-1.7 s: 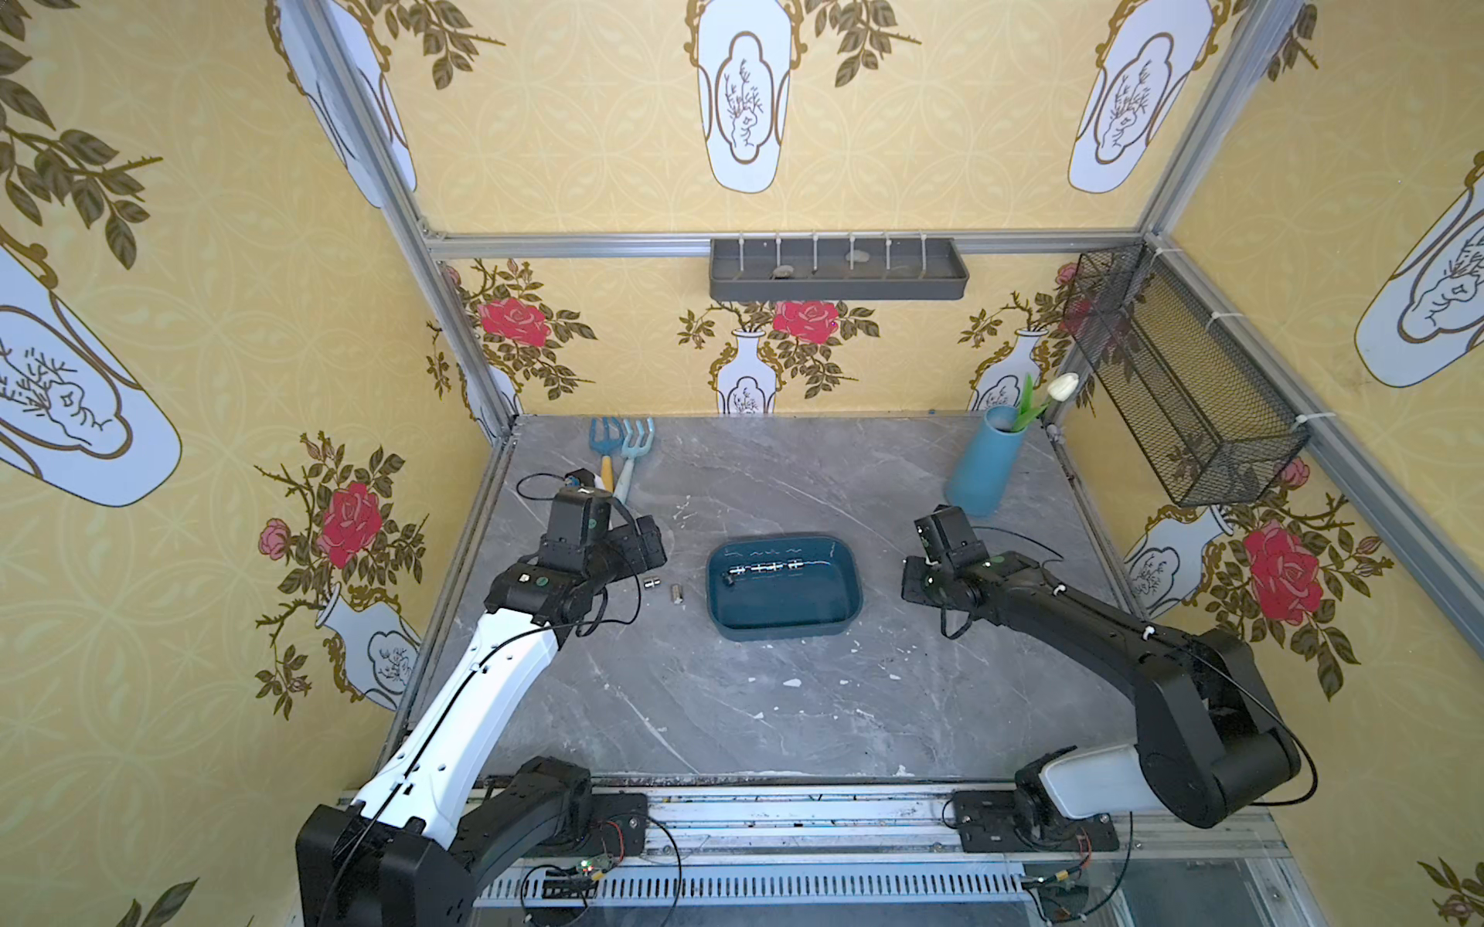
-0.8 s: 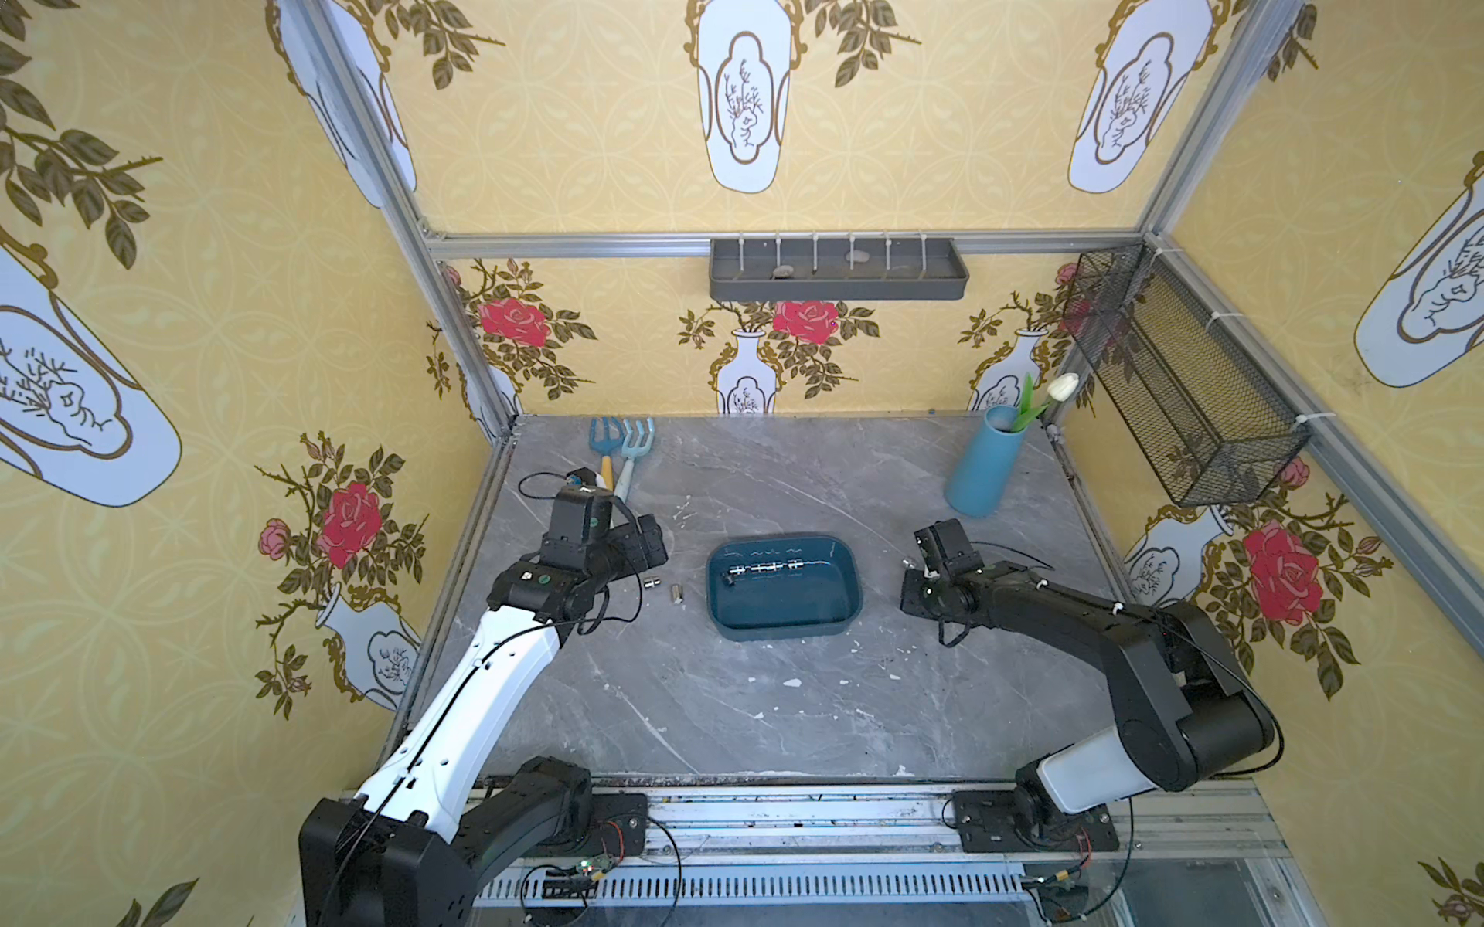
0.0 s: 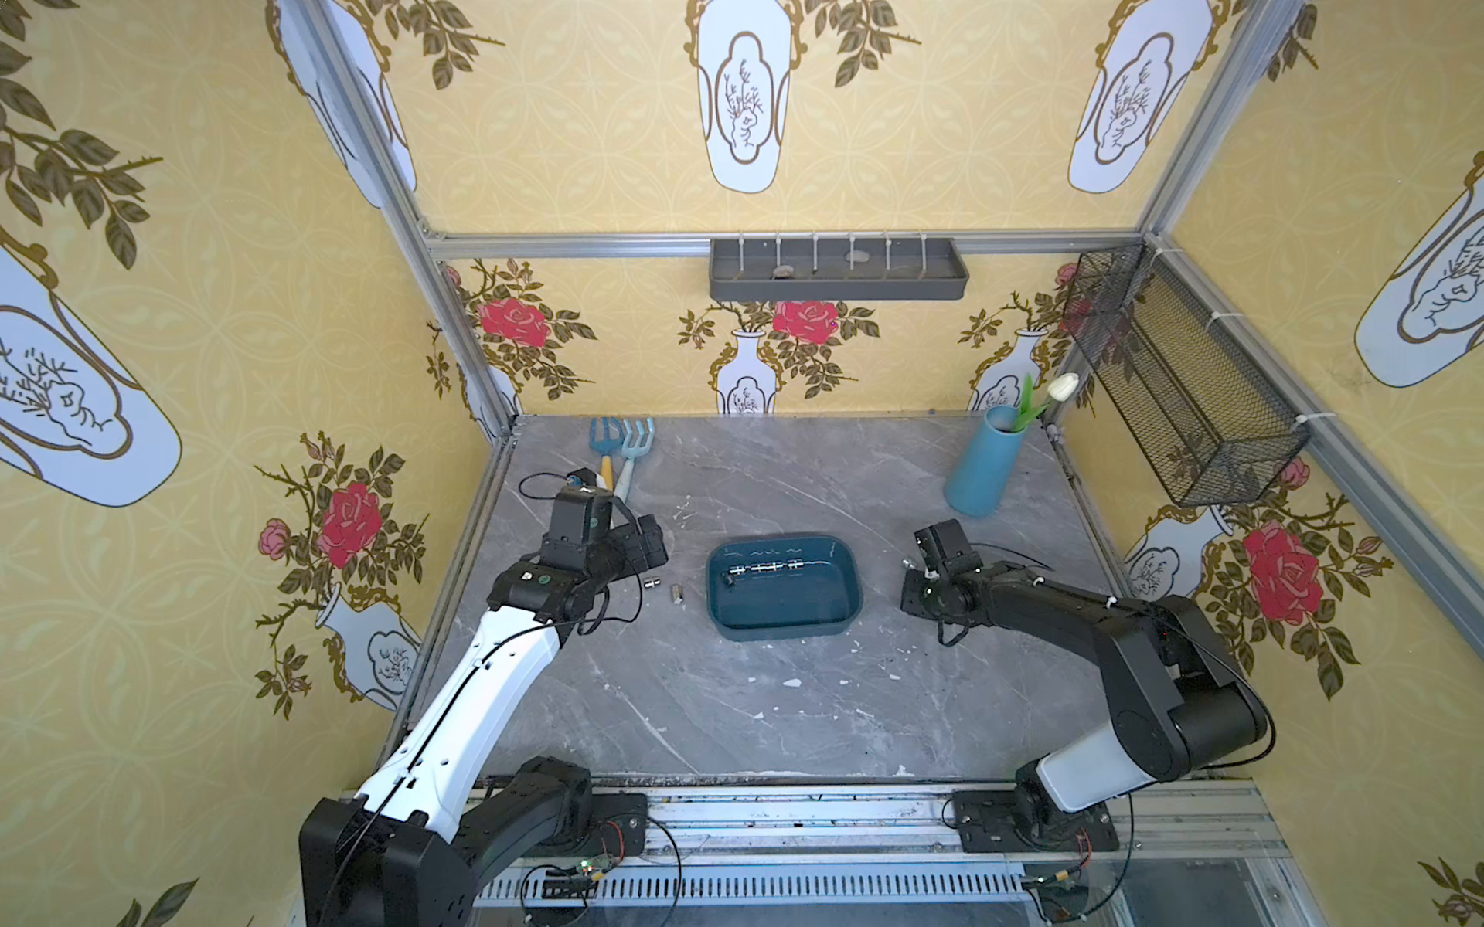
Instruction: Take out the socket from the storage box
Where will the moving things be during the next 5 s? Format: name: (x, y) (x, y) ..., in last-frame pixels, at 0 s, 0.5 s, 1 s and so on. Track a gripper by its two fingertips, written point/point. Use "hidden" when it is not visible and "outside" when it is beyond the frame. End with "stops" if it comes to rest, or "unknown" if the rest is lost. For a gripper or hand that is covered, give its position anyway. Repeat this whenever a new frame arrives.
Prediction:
robot's left gripper: (603, 550)/(659, 532) (606, 547)/(662, 529) (639, 539)/(694, 526) (737, 548)/(792, 543) (782, 560)/(824, 557) (787, 568)/(818, 566) (786, 569)/(817, 568) (788, 568)/(819, 568) (789, 566)/(819, 566) (791, 562)/(810, 563) (791, 564)/(806, 565)
robot's right gripper: (910, 598)/(925, 602) (910, 585)/(932, 591) (909, 556)/(955, 568) (907, 555)/(956, 569) (908, 563)/(957, 577) (910, 569)/(960, 584) (911, 570)/(961, 584) stops

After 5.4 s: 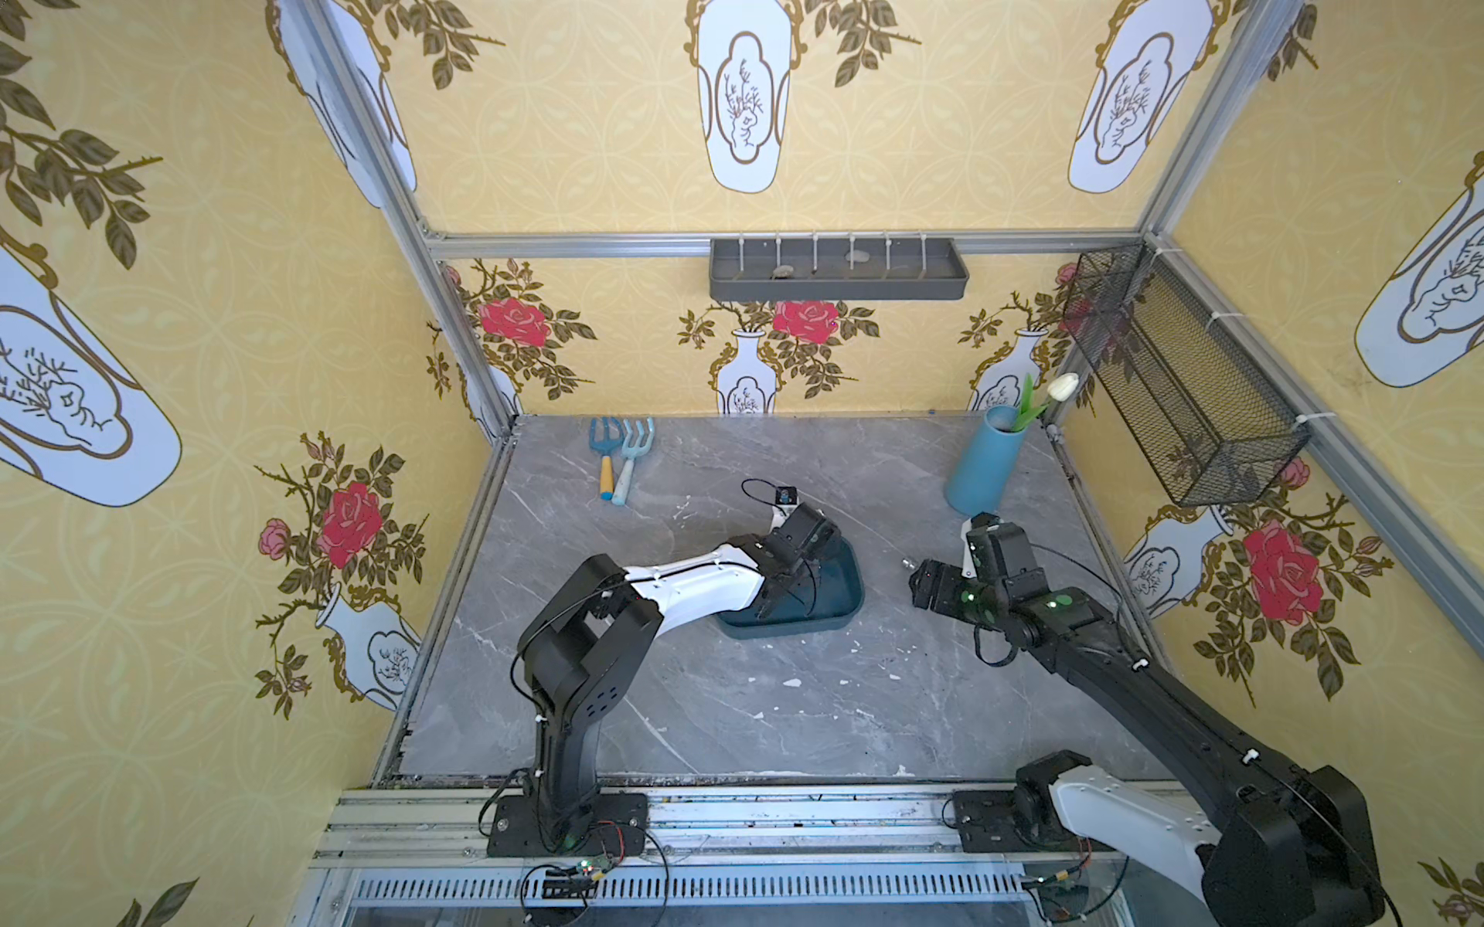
robot's left gripper: (787, 558)/(802, 559) (752, 537)/(768, 536) (692, 546)/(708, 543) (678, 567)/(692, 563) (673, 571)/(687, 566) (666, 567)/(683, 561) (663, 568)/(684, 561) (656, 553)/(681, 546) (648, 539)/(673, 532) (652, 532)/(677, 526) (657, 530)/(672, 526)

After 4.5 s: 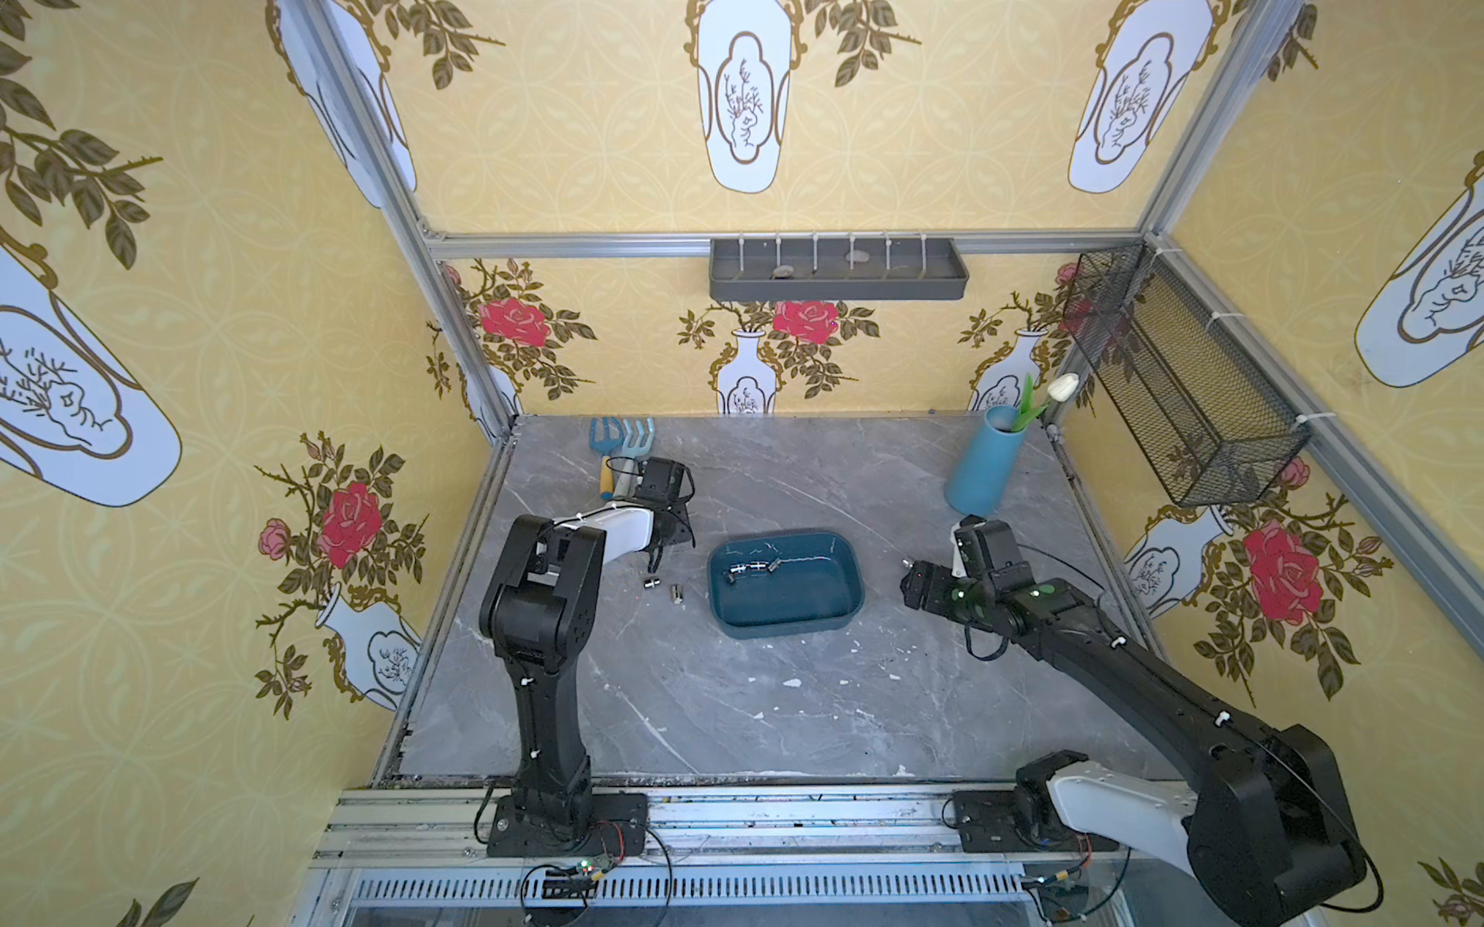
robot's left gripper: (652, 532)/(677, 526) (657, 530)/(672, 526) (658, 554)/(672, 550) (665, 563)/(679, 560) (665, 563)/(683, 559) (662, 561)/(683, 556) (652, 539)/(680, 533) (624, 541)/(669, 527) (616, 556)/(663, 540) stops
robot's right gripper: (903, 584)/(952, 600) (903, 583)/(952, 599) (902, 584)/(951, 600) (901, 585)/(950, 601) (901, 585)/(950, 600) (901, 584)/(950, 600) (874, 561)/(921, 572) (798, 550)/(837, 546) (763, 568)/(792, 557) (758, 576)/(784, 562) (758, 578)/(780, 563)

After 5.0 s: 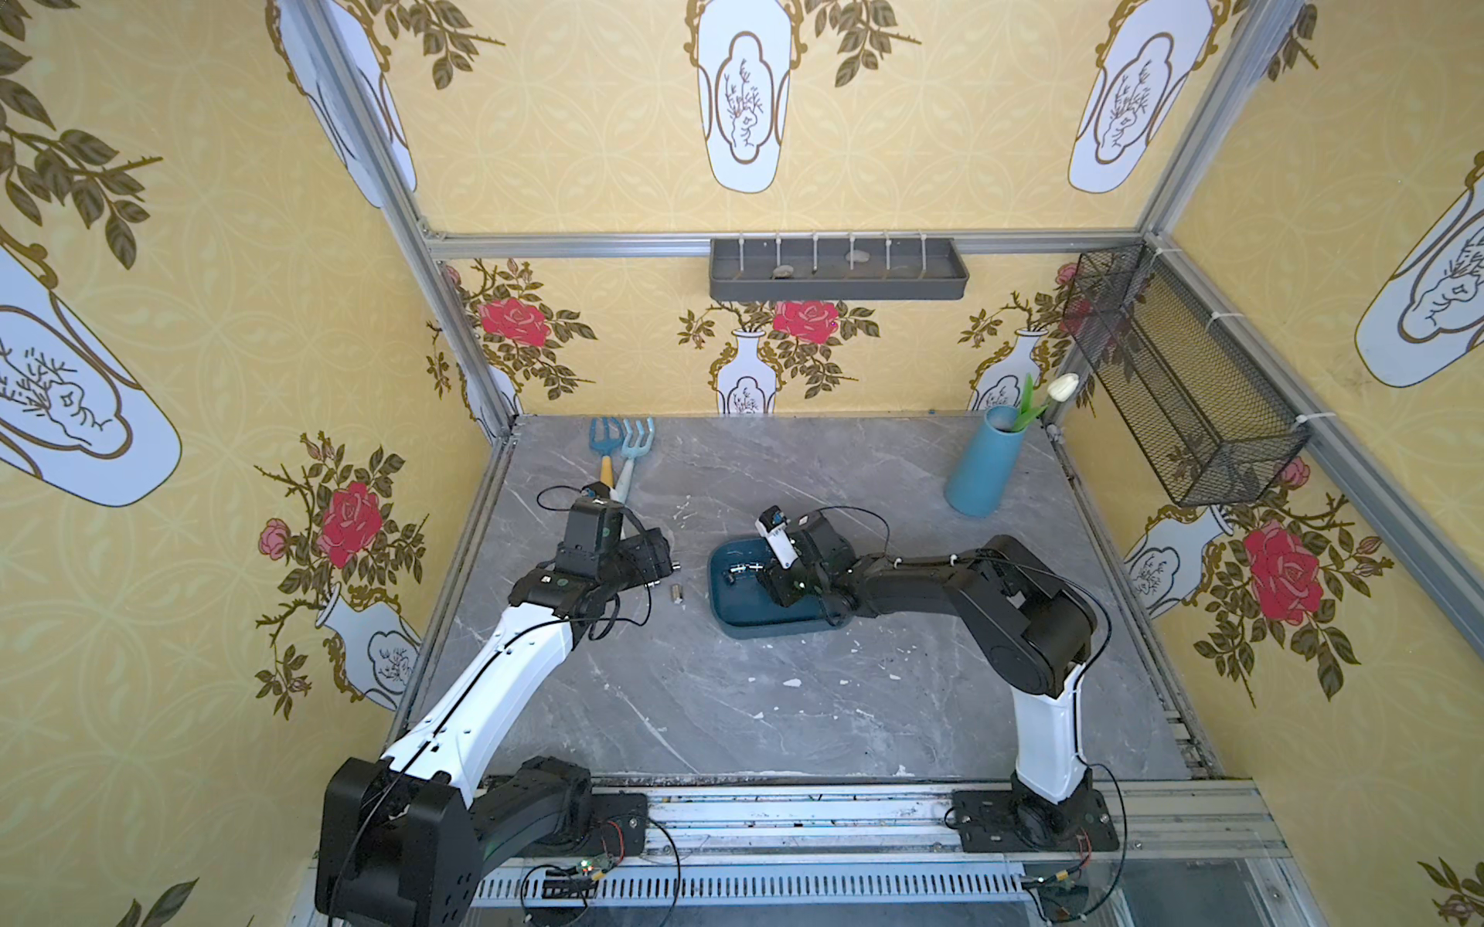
robot's right gripper: (758, 578)/(780, 563) (763, 574)/(775, 565) (769, 580)/(781, 571) (789, 575)/(802, 565) (871, 550)/(887, 546) (890, 574)/(907, 574) stops

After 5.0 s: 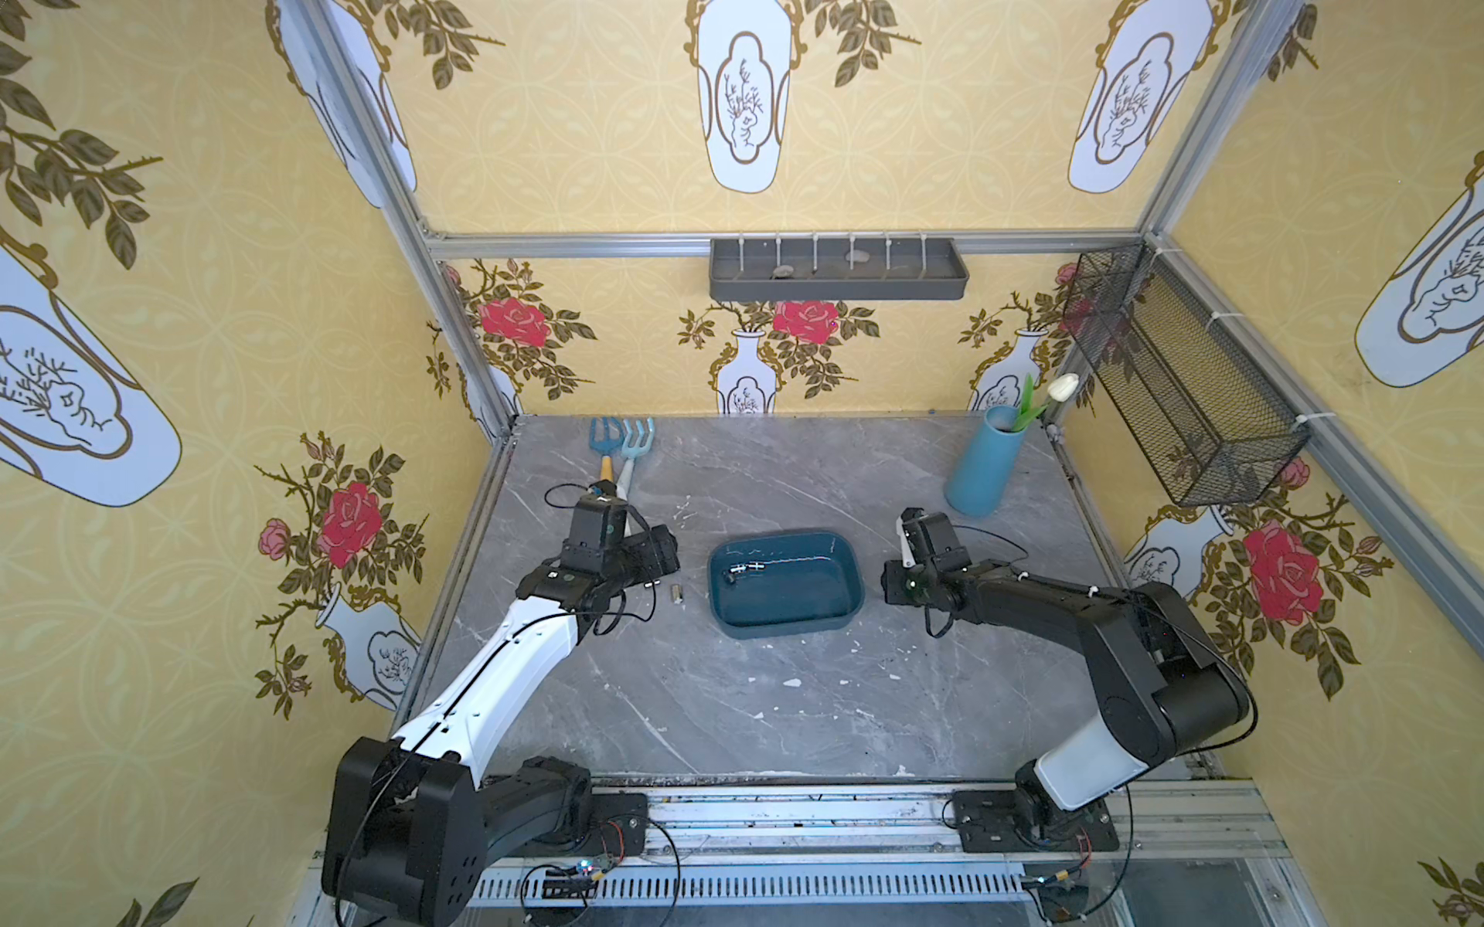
robot's left gripper: (628, 557)/(674, 542) (632, 549)/(678, 534) (691, 535)/(738, 528) (746, 564)/(791, 563) (743, 568)/(786, 569) (747, 567)/(789, 568) (757, 565)/(799, 568) (760, 564)/(796, 567) (760, 560)/(786, 561) stops
robot's right gripper: (882, 581)/(903, 581) (888, 565)/(913, 565) (881, 549)/(916, 550) (880, 561)/(917, 563) (880, 565)/(917, 567) (880, 569)/(918, 571) stops

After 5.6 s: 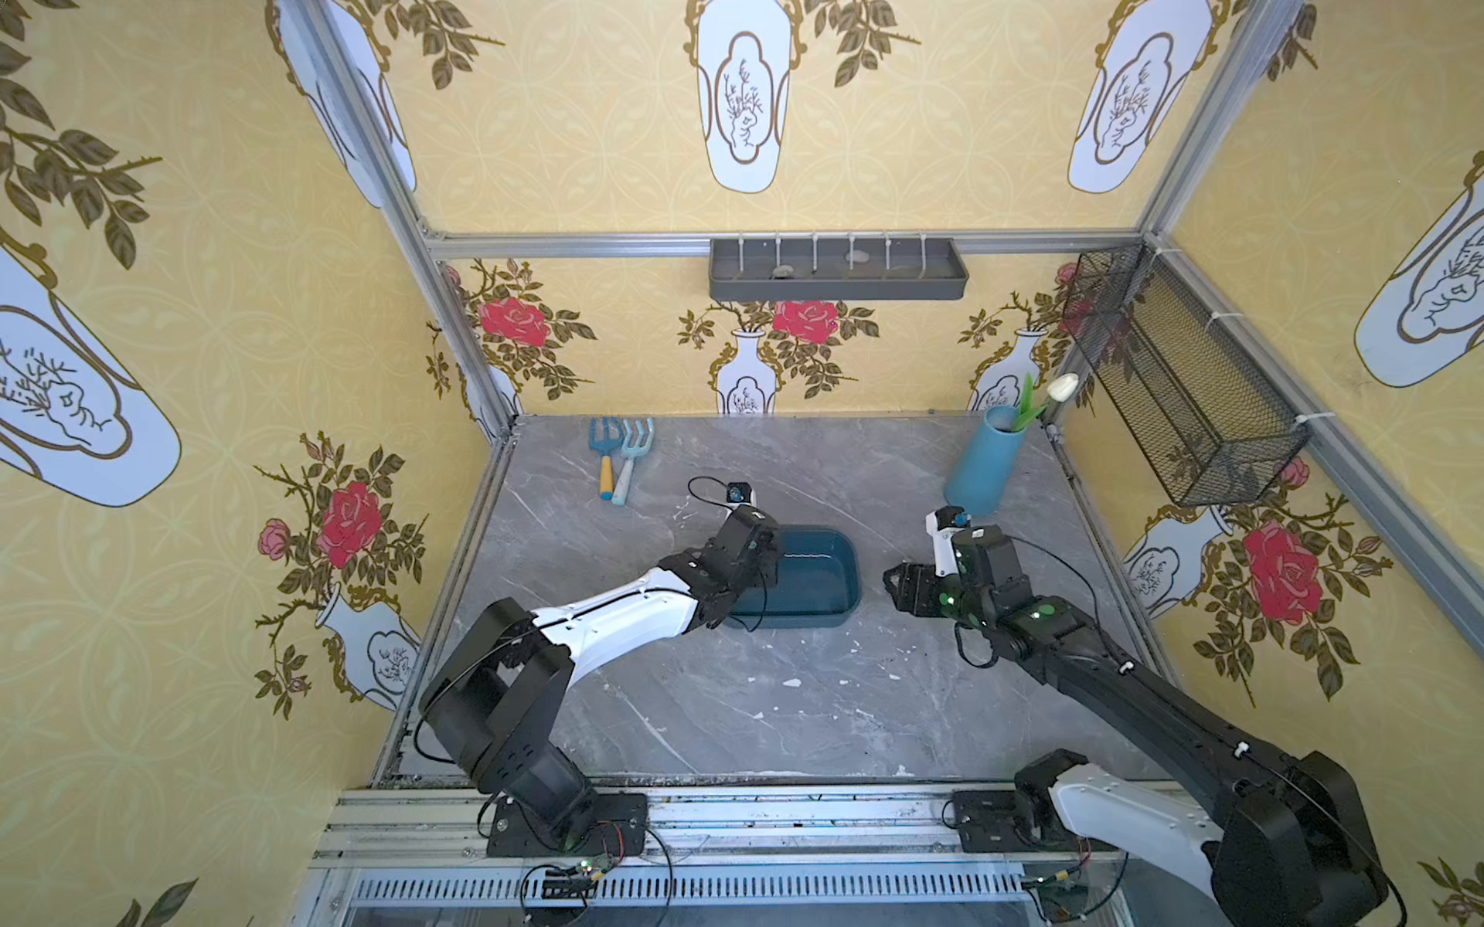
robot's left gripper: (749, 549)/(765, 550) (688, 567)/(703, 564) (653, 605)/(669, 601) (652, 617)/(667, 612) (652, 617)/(670, 610) (650, 615)/(671, 607) (645, 596)/(674, 585) (638, 567)/(674, 556) (637, 573)/(677, 563) (647, 575)/(685, 565) (651, 577)/(689, 567)
robot's right gripper: (885, 577)/(922, 579) (881, 579)/(919, 581) (879, 580)/(916, 582) (879, 580)/(916, 582) (879, 579)/(916, 582) (878, 578)/(915, 580) (860, 565)/(898, 565) (790, 553)/(826, 546) (752, 553)/(783, 544) (736, 568)/(761, 556) (733, 572)/(756, 560)

